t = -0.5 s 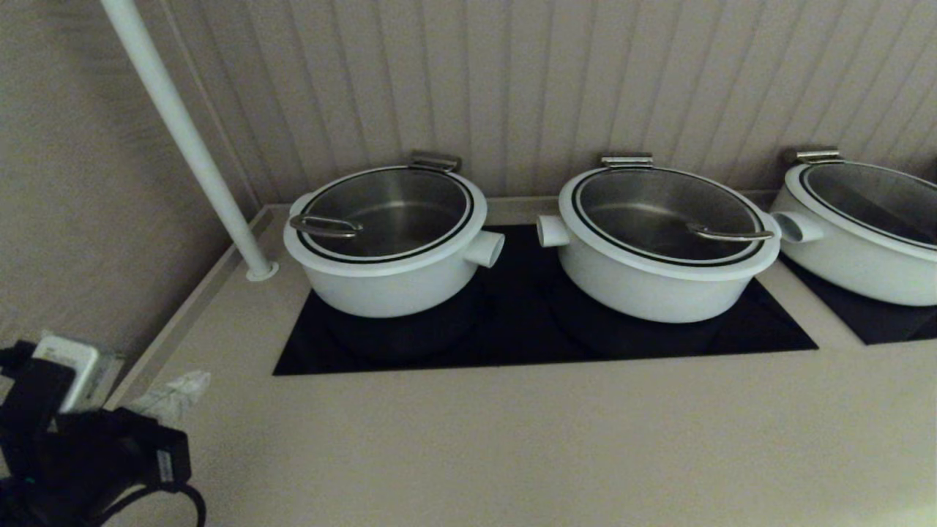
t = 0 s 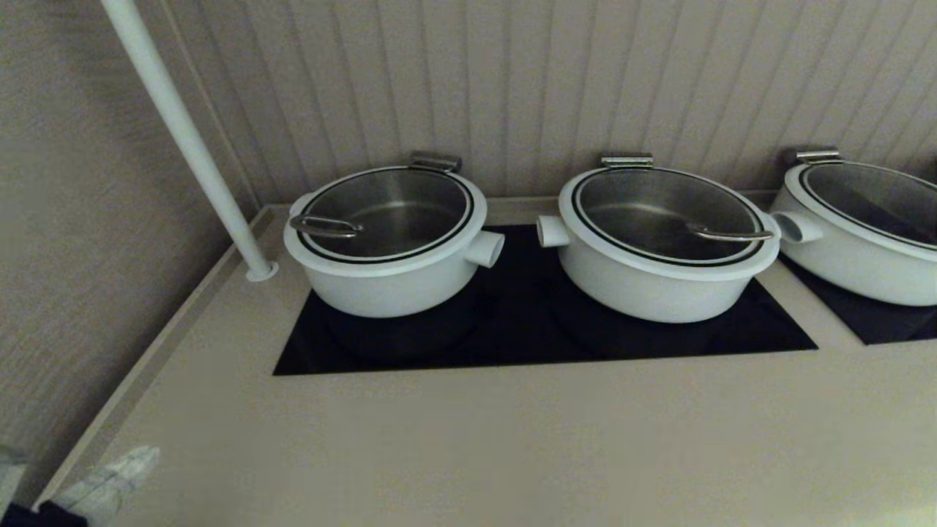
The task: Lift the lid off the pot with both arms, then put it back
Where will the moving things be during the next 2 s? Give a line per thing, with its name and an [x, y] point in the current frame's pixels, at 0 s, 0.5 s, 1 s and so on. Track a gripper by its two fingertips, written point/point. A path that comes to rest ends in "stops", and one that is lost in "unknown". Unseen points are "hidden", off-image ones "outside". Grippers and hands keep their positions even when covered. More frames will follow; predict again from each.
robot's left gripper: [151, 452]/[155, 453] outside outside stops

